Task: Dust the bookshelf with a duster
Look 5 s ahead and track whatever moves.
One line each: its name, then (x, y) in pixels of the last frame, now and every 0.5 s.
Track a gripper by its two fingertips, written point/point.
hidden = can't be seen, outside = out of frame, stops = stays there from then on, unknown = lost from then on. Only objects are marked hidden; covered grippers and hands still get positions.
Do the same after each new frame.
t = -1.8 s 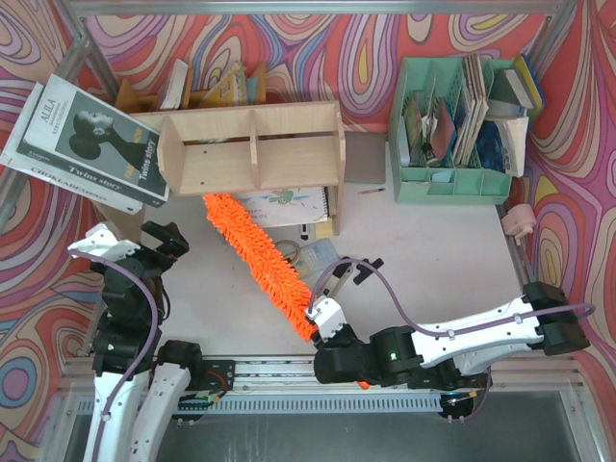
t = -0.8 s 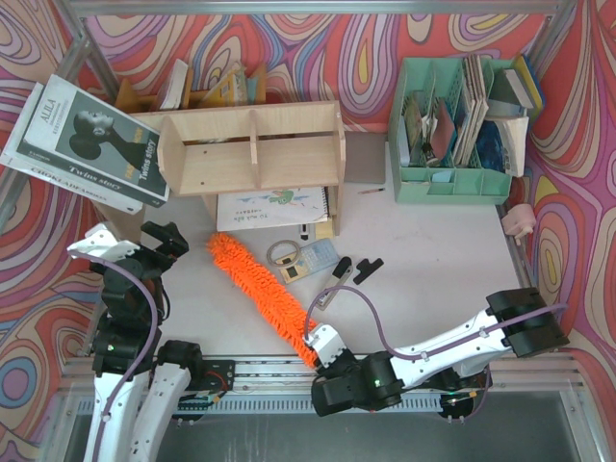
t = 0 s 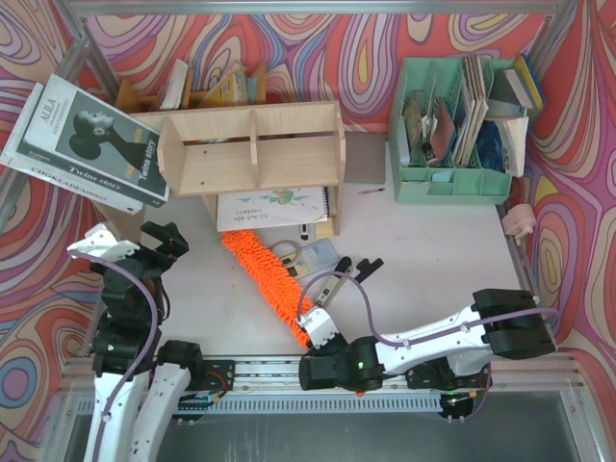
orange fluffy duster: (278, 289) (275, 279) (272, 274) (272, 271) (274, 268) (276, 265) (275, 265) (272, 266) (303, 263) (286, 265) (305, 262)
robot's right gripper: (325, 358)/(332, 352) (323, 350)/(330, 344) (320, 350)/(327, 344) (314, 337)/(321, 331) (310, 331)/(318, 325) (313, 334)/(320, 329) (325, 323)/(334, 319) (303, 328)/(311, 324) (326, 324)/(335, 322) (303, 329)/(311, 325) (325, 324)/(334, 323)

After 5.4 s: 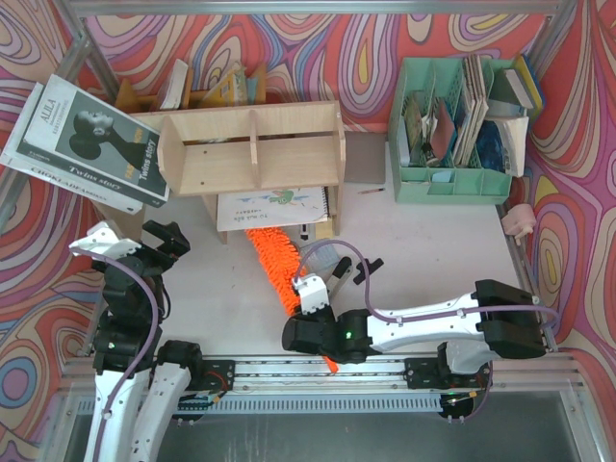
orange fluffy duster: (280, 266) (309, 262) (314, 262) (296, 263) (314, 261) (312, 261) (312, 261) (319, 260) (320, 256) (288, 258) (264, 267)
robot's right gripper: (305, 328)/(313, 324) (325, 325)/(334, 323) (309, 327)/(317, 324) (315, 326)/(323, 323) (327, 324)/(336, 323) (314, 324)/(322, 322) (328, 323)/(337, 322) (331, 323)/(340, 322) (326, 322)/(335, 321) (305, 324)/(313, 321) (295, 333)/(302, 329)

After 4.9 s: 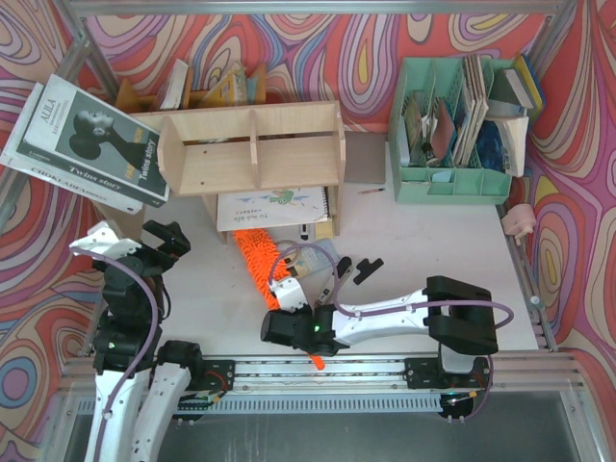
orange fluffy duster: (264, 268) (268, 263) (298, 261) (322, 259) (296, 257) (267, 271) (272, 278) (265, 287) (248, 299) (216, 294) (201, 288)
robot's left gripper: (144, 243)/(175, 222) (143, 243)/(175, 222) (143, 243)/(174, 222) (143, 243)/(174, 222) (143, 243)/(174, 222) (143, 243)/(174, 222) (143, 243)/(175, 222) (142, 243)/(174, 222) (124, 252)/(154, 226) (116, 259)/(145, 231) (118, 258)/(147, 230)
robot's right gripper: (294, 333)/(302, 328) (299, 327)/(307, 323) (332, 324)/(340, 323) (331, 325)/(339, 323) (317, 325)/(325, 322) (302, 338)/(309, 333) (308, 342)/(315, 336) (330, 366)/(336, 358) (306, 362)/(312, 354) (267, 335)/(273, 328) (257, 333)/(262, 326)

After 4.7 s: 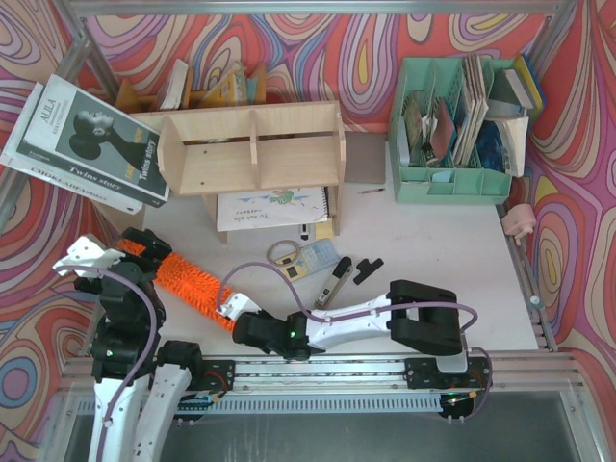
orange fluffy duster: (199, 290) (202, 288) (205, 285) (205, 277) (200, 270) (201, 275) (194, 259) (191, 245) stops
robot's right gripper: (257, 335)/(262, 328) (256, 328)/(261, 321) (253, 326)/(259, 319) (259, 323)/(264, 316) (255, 328)/(260, 321) (247, 312)/(254, 305) (250, 318)/(256, 311) (237, 298)/(244, 292) (247, 317)/(252, 311) (231, 293)/(239, 287) (241, 310)/(248, 304)

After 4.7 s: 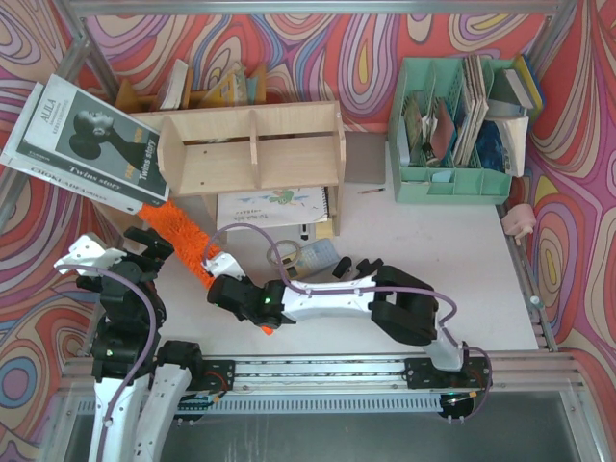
orange fluffy duster: (191, 246) (188, 248) (185, 249) (187, 252) (191, 254) (190, 256) (189, 258) (206, 255) (212, 255) (213, 260) (214, 263)
robot's right gripper: (235, 303)/(242, 297) (240, 306)/(247, 300) (225, 306)/(232, 299) (242, 298)/(251, 294) (211, 320)/(219, 314) (227, 310)/(236, 305) (208, 320)/(216, 315) (227, 313)/(236, 309) (224, 316)/(233, 314) (225, 320)/(234, 318) (225, 323)/(234, 321)

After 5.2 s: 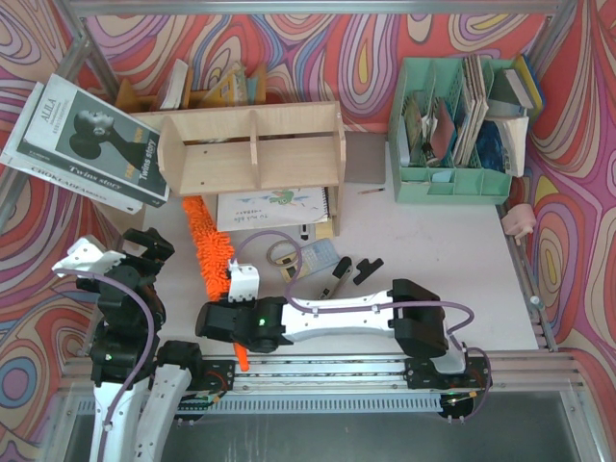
orange fluffy duster: (216, 263) (216, 266) (215, 262) (215, 259) (215, 259) (215, 266) (209, 259) (191, 260) (173, 278) (164, 291) (147, 275)
robot's left gripper: (122, 256)/(151, 229) (122, 256)/(151, 229) (122, 256)/(151, 229) (122, 256)/(151, 229) (121, 256)/(150, 229) (121, 257)/(149, 229) (121, 257)/(149, 229) (121, 257)/(149, 229) (121, 257)/(149, 230) (125, 251)/(157, 229) (130, 245)/(163, 228)
robot's right gripper: (226, 324)/(236, 323) (228, 323)/(237, 322) (228, 320)/(238, 318) (228, 322)/(238, 320) (228, 322)/(238, 321) (228, 323)/(237, 320) (230, 323)/(239, 319) (219, 325)/(228, 319) (233, 336)/(239, 329) (232, 342)/(237, 332) (227, 320)/(232, 310)

